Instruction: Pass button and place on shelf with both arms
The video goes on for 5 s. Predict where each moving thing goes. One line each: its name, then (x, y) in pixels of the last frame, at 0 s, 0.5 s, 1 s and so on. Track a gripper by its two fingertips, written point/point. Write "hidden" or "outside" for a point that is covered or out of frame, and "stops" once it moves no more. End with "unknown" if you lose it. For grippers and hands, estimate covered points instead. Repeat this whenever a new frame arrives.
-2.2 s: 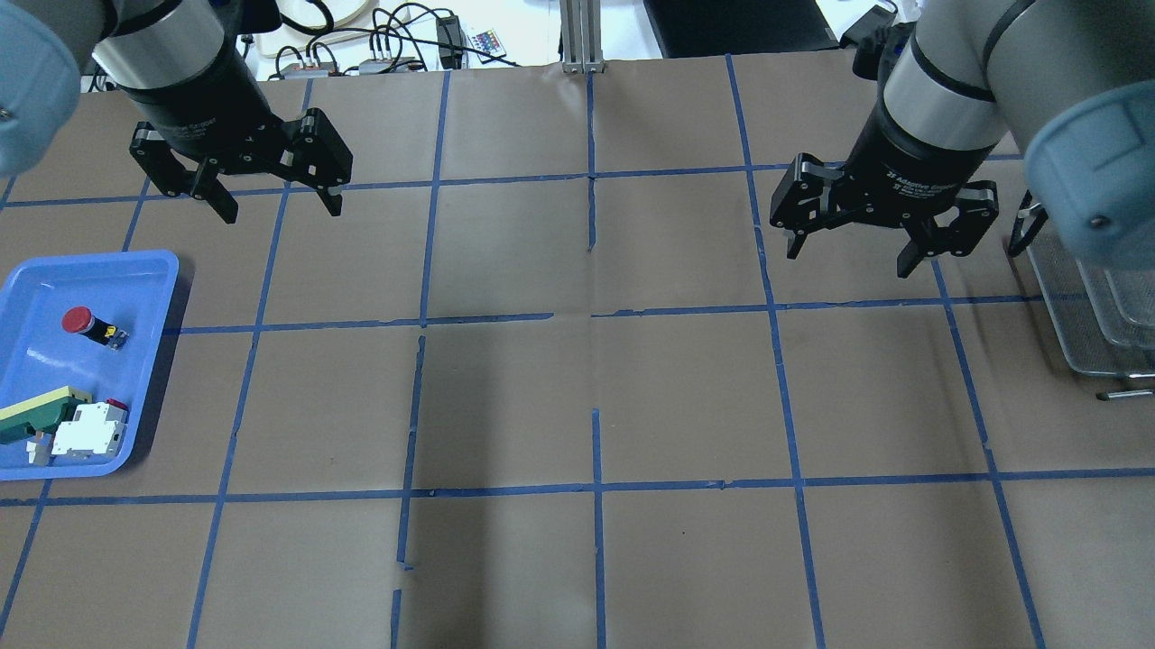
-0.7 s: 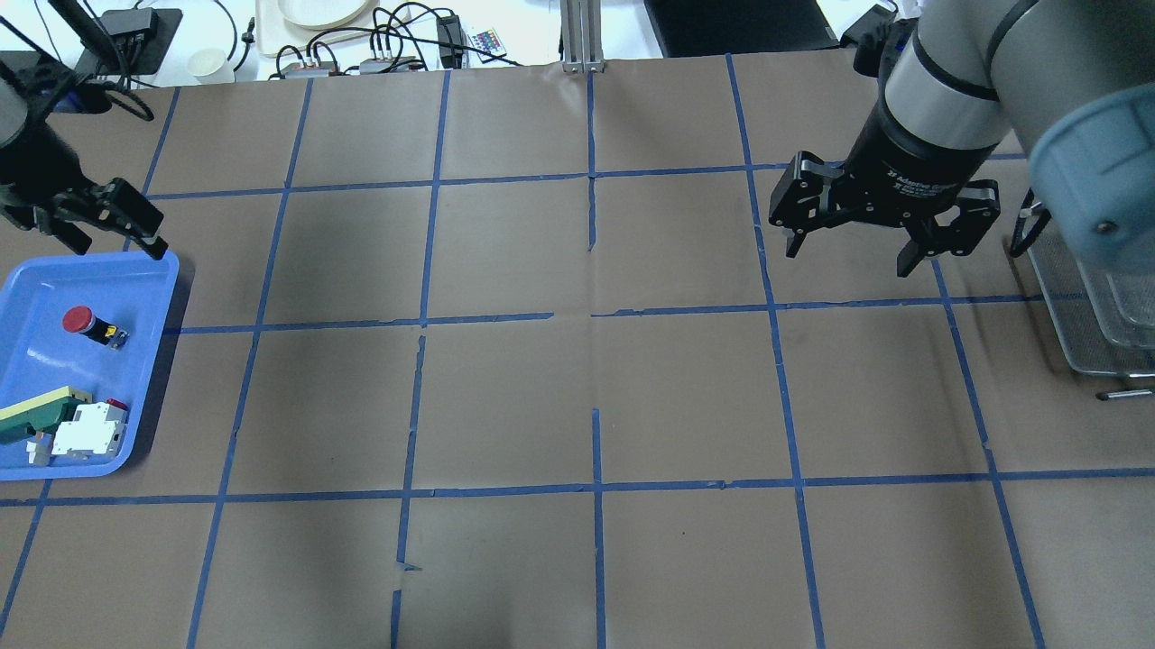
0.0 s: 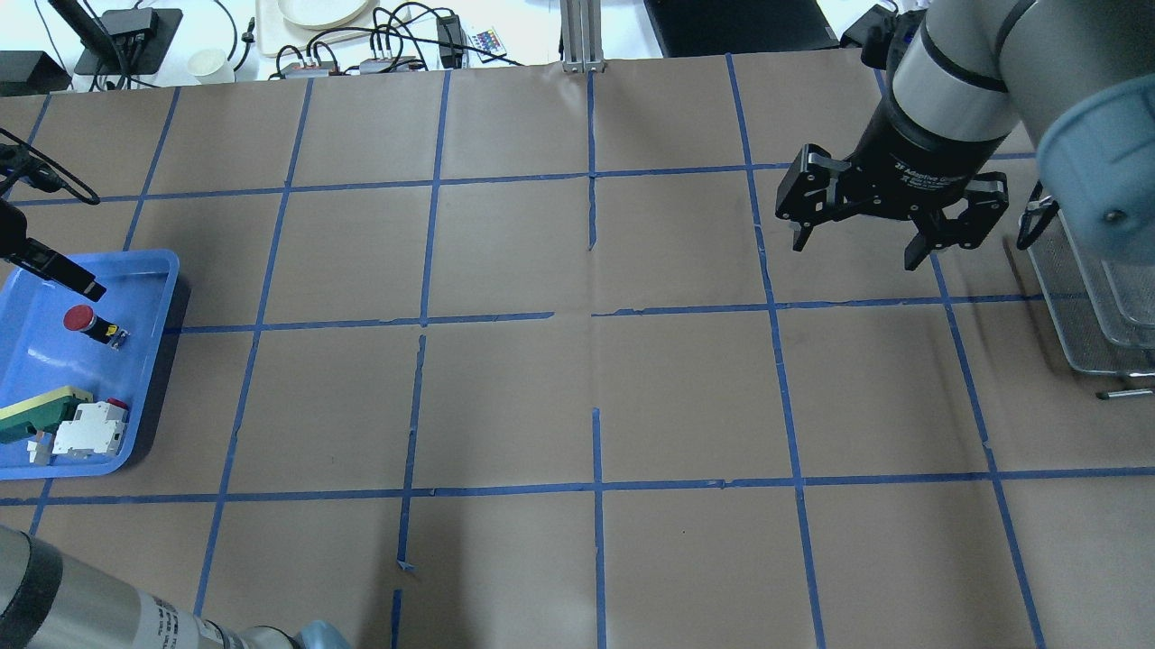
red push button: (94, 326) (94, 326) (94, 326) (90, 326) (120, 319) (201, 309) (358, 279) (489, 241) (535, 243) (555, 257) (562, 262)
robot's left gripper: (52, 273)/(99, 295) (57, 294)/(104, 314) (68, 312)/(110, 328) (80, 323)/(99, 331) (78, 309)/(99, 315) (195, 311)/(214, 310) (357, 276)/(365, 263) (476, 246)/(484, 225) (528, 250)/(542, 227) (545, 261)/(561, 239) (551, 266)/(567, 244)
robot's right gripper: (803, 245)/(905, 263) (799, 251)/(898, 271) (729, 241)/(812, 291) (683, 213)/(740, 292) (661, 196)/(700, 287) (645, 196)/(674, 290) (646, 186)/(663, 281) (659, 175)/(662, 267) (656, 196)/(654, 283) (650, 207)/(648, 293) (653, 230)/(661, 316)

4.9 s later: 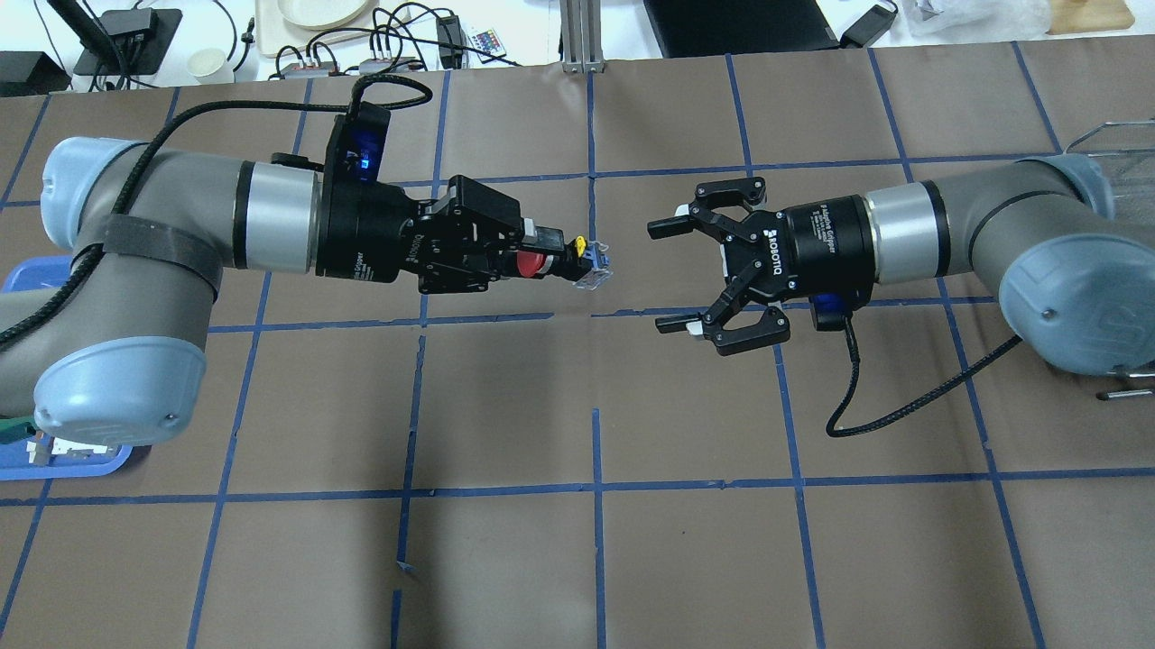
red push button: (561, 261) (563, 263) (563, 264) (563, 265) (563, 265) (563, 265) (563, 265) (563, 268) (564, 278) (567, 287) (567, 287)
robot's left gripper: (550, 266)/(566, 244) (551, 267)/(567, 246) (551, 269)/(567, 247) (551, 270)/(567, 248) (551, 270)/(567, 248) (551, 270)/(567, 248) (551, 269)/(567, 248) (551, 270)/(567, 248) (551, 272)/(567, 251) (549, 281)/(569, 253) (531, 289)/(565, 234)
robot's right gripper: (651, 234)/(658, 320) (645, 211)/(658, 300) (626, 233)/(646, 322) (627, 230)/(641, 316) (617, 215)/(625, 300) (601, 233)/(609, 318) (587, 245)/(596, 329) (581, 256)/(588, 324) (577, 272)/(581, 309) (577, 272)/(580, 303) (587, 269)/(590, 299)

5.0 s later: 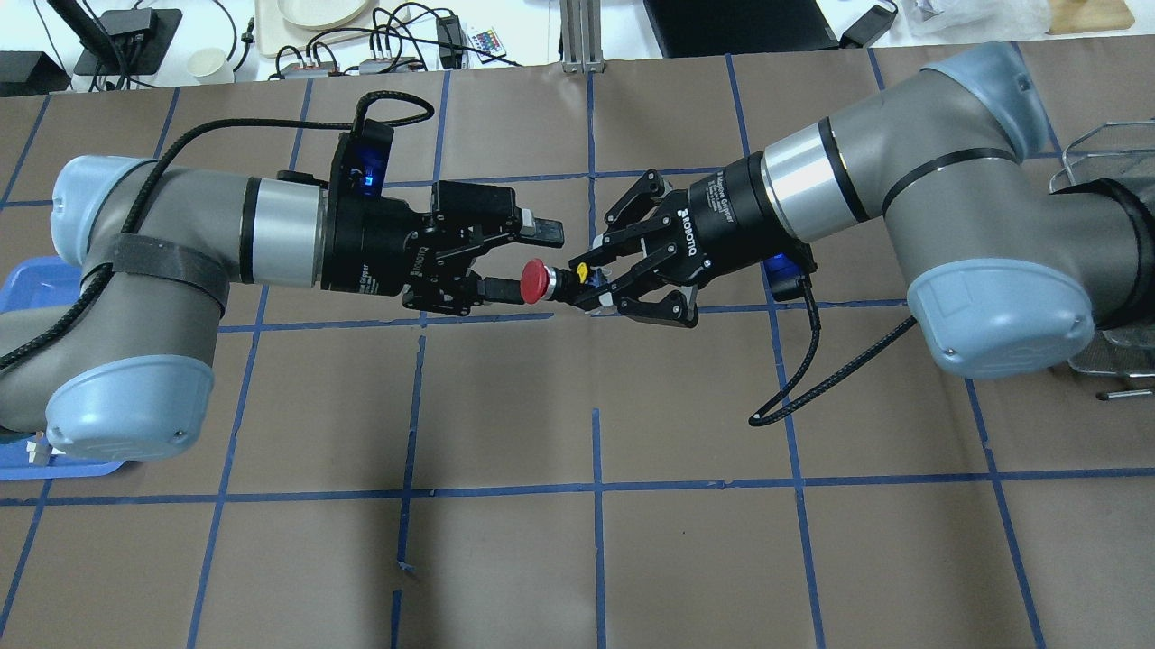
red push button: (567, 287) (731, 281) (896, 275) (1061, 269) hidden hidden (1151, 240) stops
robot's left gripper: (530, 288)/(564, 234) (465, 261)/(504, 209) (344, 260)/(407, 220) (216, 220)/(307, 192) (222, 168)/(318, 166) (222, 167)/(319, 165) (227, 172)/(324, 168) stops
robot's right gripper: (588, 269)/(592, 299) (665, 267)/(676, 295) (870, 235)/(896, 257) (1111, 249)/(1150, 256) outside outside outside outside outside (946, 190)/(1062, 199) (862, 263)/(976, 269)

